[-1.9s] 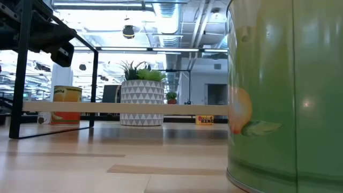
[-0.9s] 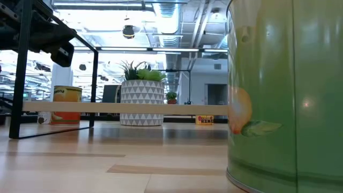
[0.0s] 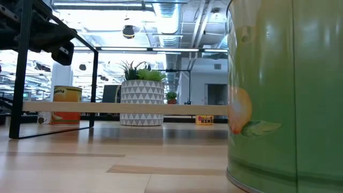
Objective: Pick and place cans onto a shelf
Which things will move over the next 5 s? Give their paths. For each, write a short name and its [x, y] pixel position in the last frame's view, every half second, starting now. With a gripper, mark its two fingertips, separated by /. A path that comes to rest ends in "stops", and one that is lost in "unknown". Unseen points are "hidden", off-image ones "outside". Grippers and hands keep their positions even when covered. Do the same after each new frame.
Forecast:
robot's left gripper: [74, 34]/[74, 34] [74, 34]/[74, 34] outside outside [95, 19]/[95, 19] [78, 54]/[78, 54] [74, 65]/[74, 65] [70, 79]/[70, 78] [62, 82]/[60, 81] [66, 82]/[62, 81] [67, 85]/[64, 84]
robot's right gripper: [280, 39]/[277, 42] [280, 39]/[276, 43] outside/[282, 2] [270, 19]/[270, 21] [266, 33]/[266, 34] [266, 43]/[266, 45] [266, 44]/[266, 45] [266, 44]/[266, 46] [267, 57]/[267, 59] stops

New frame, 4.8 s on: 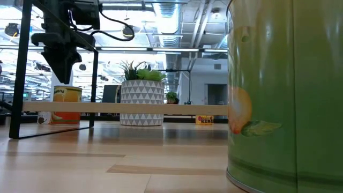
green beans can: [66, 106] [67, 106] [72, 101] [92, 79] [108, 62] [109, 65] [110, 67] [109, 72] [111, 76] [111, 78] [111, 79]
robot's left gripper: [67, 83]/[64, 82] [66, 90]/[63, 89] [64, 89]/[64, 89] [77, 62]/[77, 62] [109, 37]/[109, 37] [118, 27]/[118, 27] [117, 34]/[117, 34] [110, 46]/[110, 46] [112, 49]/[112, 49] [111, 49]/[110, 48] outside
robot's right gripper: [267, 57]/[267, 58] [267, 57]/[267, 58] [267, 57]/[267, 58] [267, 57]/[267, 58] [267, 56]/[267, 58] [267, 56]/[267, 58] [267, 56]/[267, 58] [267, 56]/[267, 57] [267, 55]/[267, 57] [267, 55]/[267, 57] [271, 37]/[269, 39]

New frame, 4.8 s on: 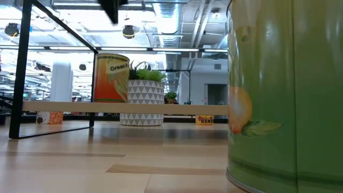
small orange can with circle pattern: [50, 113] [50, 113] [50, 113] [50, 113] [50, 113] [50, 113] [50, 113] [47, 113] [40, 113] [26, 113] [17, 113]
robot's left gripper: [116, 20]/[114, 18] outside [46, 34]/[44, 34] [60, 57]/[60, 57] [64, 76]/[64, 76] [54, 91]/[54, 91] [55, 98]/[55, 98] [51, 104]/[51, 104] [32, 103]/[32, 103] [15, 101]/[15, 101] [19, 103]/[19, 103]
robot's right gripper: [267, 54]/[266, 55] outside outside outside outside outside outside outside outside outside outside

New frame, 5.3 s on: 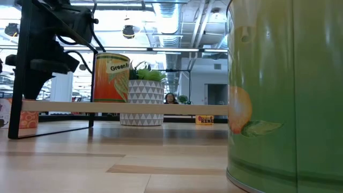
small orange can with circle pattern: [19, 113] [19, 113] [19, 113] [19, 113] [19, 113] [19, 113] [19, 113] [20, 113] [13, 112] [6, 104] [2, 75]
robot's left gripper: [31, 102]/[31, 102] [39, 61]/[39, 61] [11, 63]/[11, 63] [32, 79]/[32, 79] [9, 83]/[9, 83] [4, 97]/outside [13, 97]/[2, 102] [14, 104]/[3, 110] outside outside outside

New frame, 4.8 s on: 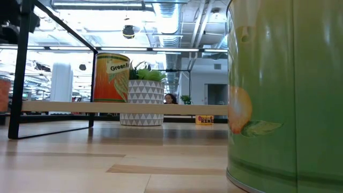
small orange can with circle pattern: [1, 95] [4, 45] [57, 13] [142, 20] [159, 49] [177, 77] [185, 89] [186, 91] stops
robot's left gripper: outside outside outside [161, 11]/[161, 11] [183, 54]/[183, 54] [182, 73]/[182, 73] [185, 74]/[185, 74] [186, 72]/[185, 71] outside outside outside

